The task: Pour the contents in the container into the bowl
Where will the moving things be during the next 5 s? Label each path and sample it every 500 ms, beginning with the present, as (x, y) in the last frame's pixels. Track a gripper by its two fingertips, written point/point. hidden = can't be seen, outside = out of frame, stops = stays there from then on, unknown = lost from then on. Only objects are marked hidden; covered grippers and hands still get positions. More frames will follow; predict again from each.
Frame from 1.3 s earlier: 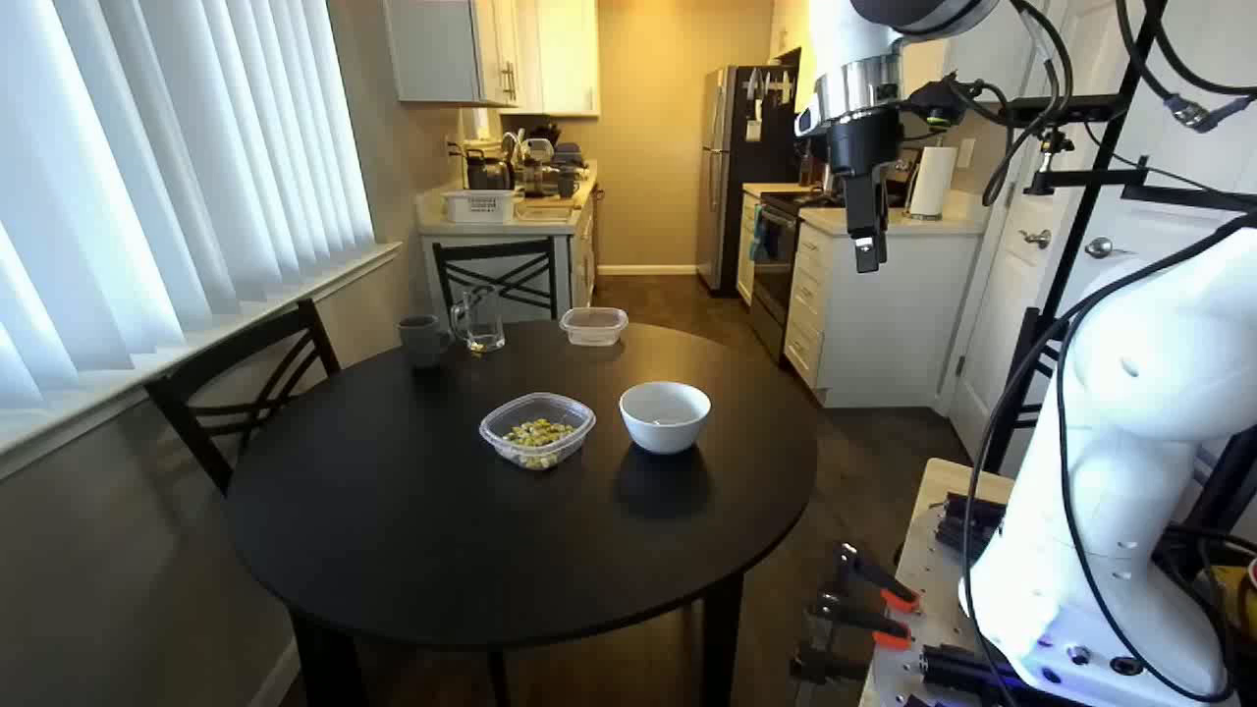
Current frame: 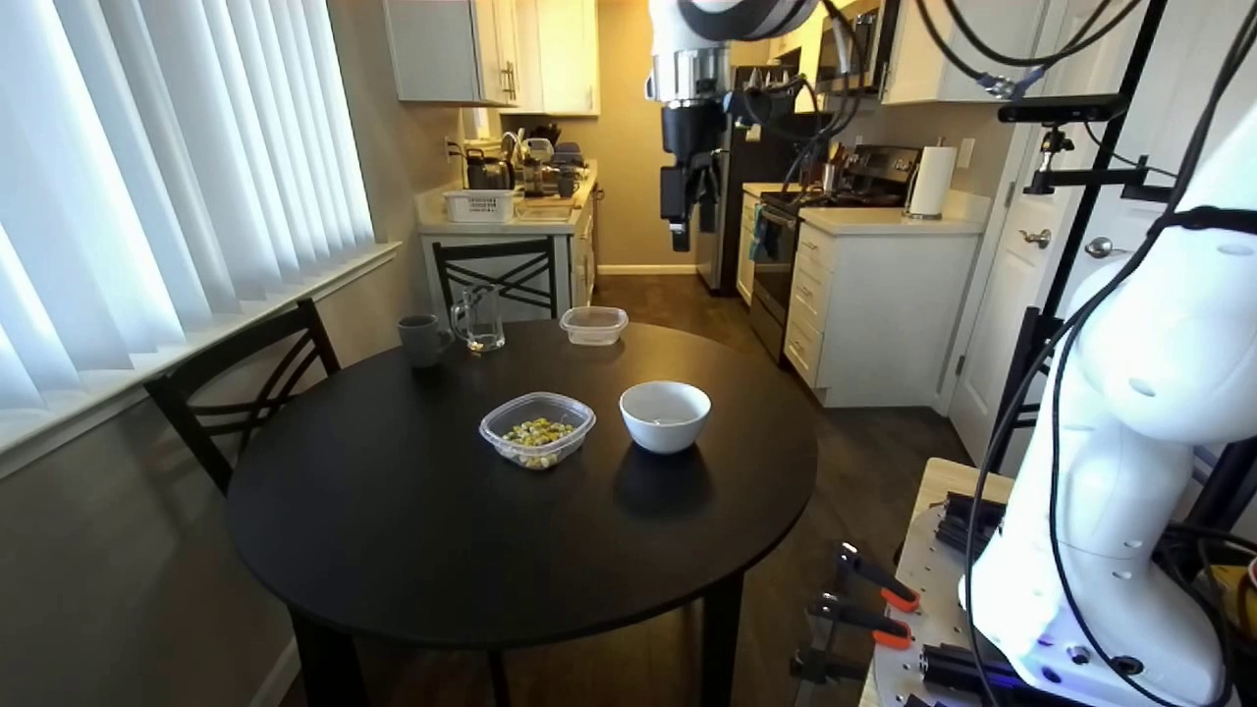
clear plastic container: (536, 430) (536, 430) (536, 430) (536, 430) (536, 430) (536, 430) (534, 428) (532, 427) (530, 425) (533, 397) (559, 370)
yellow food pieces: (536, 440) (536, 440) (536, 440) (536, 440) (536, 440) (536, 440) (533, 439) (530, 438) (529, 435) (532, 408) (557, 381)
gripper: (709, 233)/(684, 251) (680, 281)/(655, 305) (676, 283)/(649, 306) (603, 357)/(572, 378) (587, 356)/(555, 377) (578, 383)/(548, 404) (572, 402)/(556, 413) (570, 403)/(566, 406) (567, 398)/(564, 400) (565, 364)/(562, 366) (581, 317)/(578, 319)

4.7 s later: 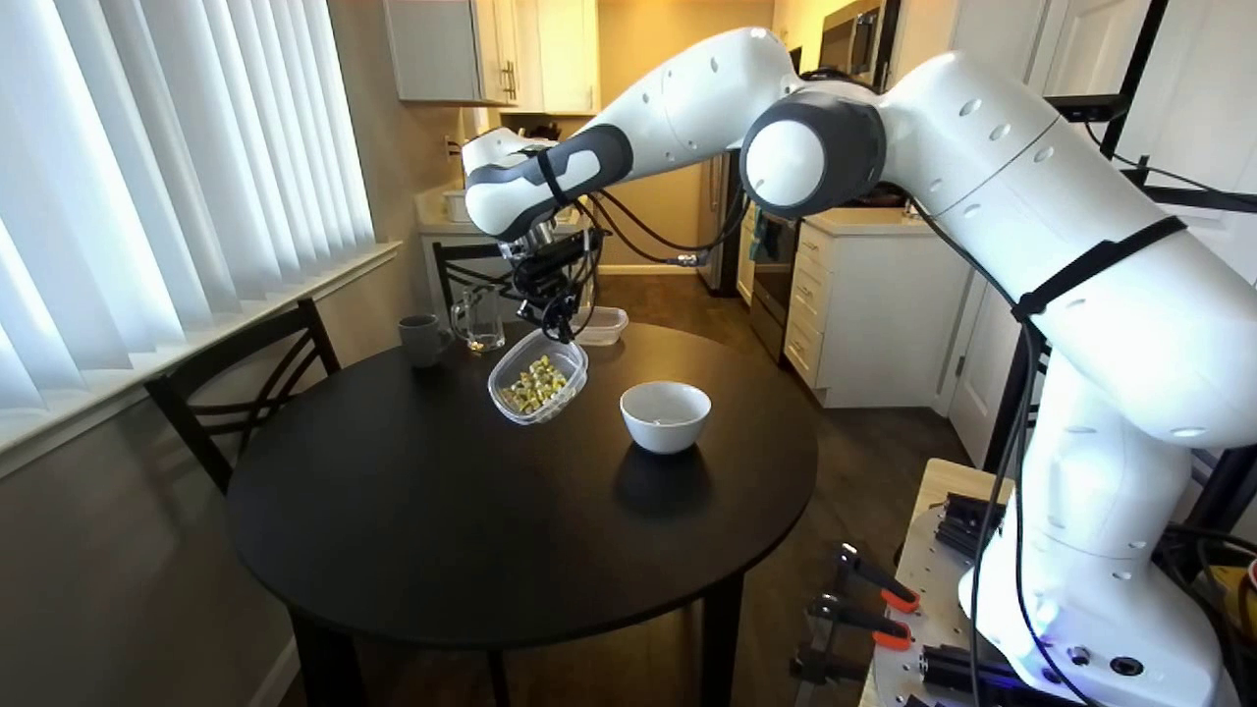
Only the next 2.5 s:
clear plastic container: (536, 377) (579, 365) (622, 352) (664, 334) (691, 321) (701, 320)
yellow food pieces: (534, 389) (578, 374) (621, 359) (666, 344) (686, 345) (689, 353)
gripper: (570, 339)/(567, 341) (596, 308)/(593, 311) (636, 304)/(633, 307) (677, 285)/(674, 289) (696, 266)/(694, 269) (699, 277)/(697, 281)

